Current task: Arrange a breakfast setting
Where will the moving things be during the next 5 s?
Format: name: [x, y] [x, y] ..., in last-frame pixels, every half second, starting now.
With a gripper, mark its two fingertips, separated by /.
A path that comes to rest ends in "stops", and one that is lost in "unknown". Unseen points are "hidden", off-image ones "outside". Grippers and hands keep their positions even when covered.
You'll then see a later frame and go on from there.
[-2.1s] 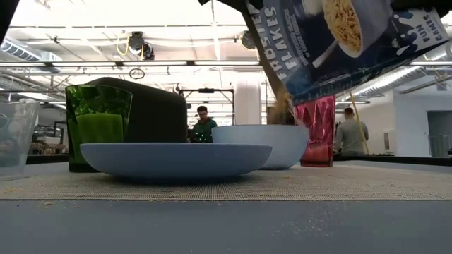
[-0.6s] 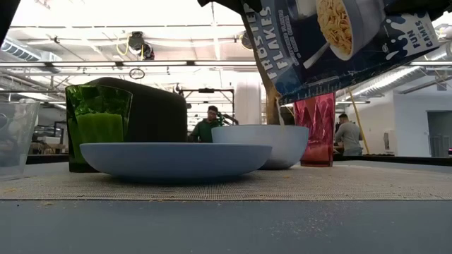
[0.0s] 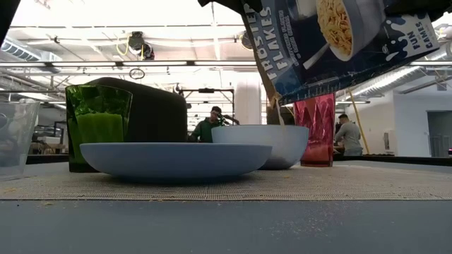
blue Frosted Flakes cereal box: [334, 30] [334, 27] [334, 28] [334, 27] [335, 26] [335, 25] [334, 25] [331, 23] [330, 21] stops
left gripper: [262, 11]/[258, 16] outside [257, 2]/[253, 8] [260, 2]/[255, 7] [263, 2]/[258, 5] [264, 2]/[259, 5] [263, 4]/[258, 6] [259, 7]/[255, 9] stops
right gripper: [384, 11]/[381, 27] [383, 13]/[380, 29] [383, 13]/[381, 29] [384, 11]/[381, 27] [385, 9]/[381, 26] [385, 8]/[381, 25] [383, 8]/[380, 25] [378, 6]/[375, 23] [376, 2]/[373, 19] [374, 0]/[371, 14] [373, 0]/[370, 15]

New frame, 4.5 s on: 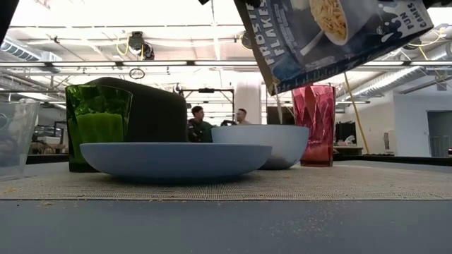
blue Frosted Flakes cereal box: [328, 20] [328, 21] [328, 21] [328, 22] [328, 23] [326, 25] [319, 29] [316, 25] [314, 20] [311, 7] [310, 3]
right gripper: [374, 0]/[371, 14] [373, 0]/[370, 15] [373, 0]/[370, 16] [372, 0]/[369, 17] [369, 1]/[366, 18] [367, 8]/[363, 24] [358, 16]/[355, 31] [355, 13]/[351, 28] [353, 8]/[350, 24] [351, 1]/[347, 11] [349, 0]/[343, 5]

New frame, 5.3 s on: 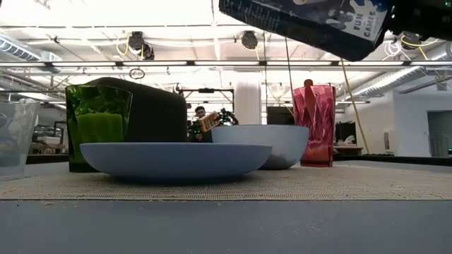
blue Frosted Flakes cereal box: [313, 4] [321, 3] [311, 5] [311, 5] [309, 7] [282, 9] [256, 10] [229, 12] [219, 42] [209, 73] [203, 98]
right gripper: [349, 0]/[340, 4] [354, 0]/[344, 1] [350, 0]/[340, 6] [350, 0]/[340, 6] [354, 0]/[338, 11] [354, 0]/[335, 17] [355, 1]/[333, 24] [355, 1]/[331, 31] [355, 3]/[331, 33] [355, 5]/[331, 35] [355, 7]/[331, 36]

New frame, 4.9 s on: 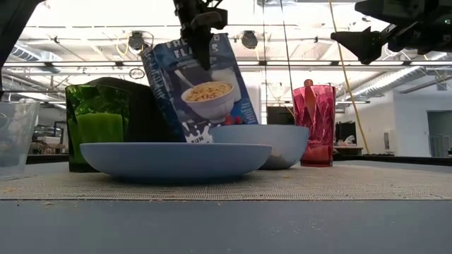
blue Frosted Flakes cereal box: [201, 97] [211, 101] [222, 104] [228, 105] stops
left gripper: [208, 71]/[203, 68] [213, 72]/[209, 69] [223, 70]/[218, 67] [237, 63]/[228, 62] [242, 53]/[231, 56] [233, 31]/[226, 36] [217, 8]/[213, 11] outside outside outside [165, 17]/[155, 22]

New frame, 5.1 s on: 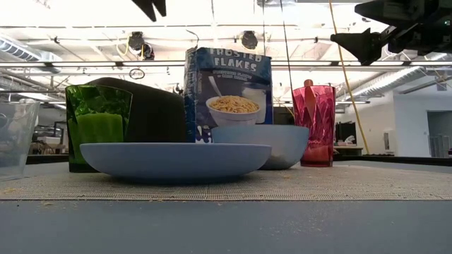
bagel half: hidden hidden hidden hidden hidden hidden hidden hidden hidden [149, 77] [156, 43]
left gripper: [165, 17]/[155, 22] [160, 46]/[150, 49] [156, 74]/[145, 76] [154, 92]/[142, 92] [154, 93]/[143, 93] [155, 94]/[143, 94] [153, 95]/[146, 95] [152, 93]/[147, 93] [152, 87]/[148, 86] [155, 69]/[151, 69] [163, 36]/[158, 38]

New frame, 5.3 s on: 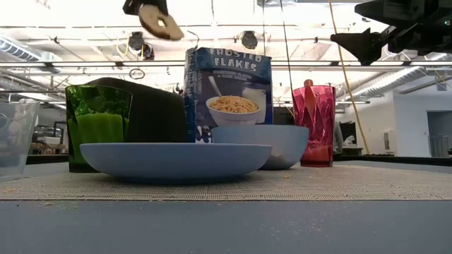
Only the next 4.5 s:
bagel half: [161, 23] [169, 2] hidden [195, 77] [191, 116] [187, 123] [189, 126] [196, 137] hidden hidden
left gripper: [167, 16]/[162, 19] outside outside [204, 57]/[195, 65] [198, 94]/[189, 99] [194, 102]/[186, 107] [195, 103]/[186, 110] [198, 101]/[185, 114] [203, 97]/[191, 113] [228, 44]/[220, 68]

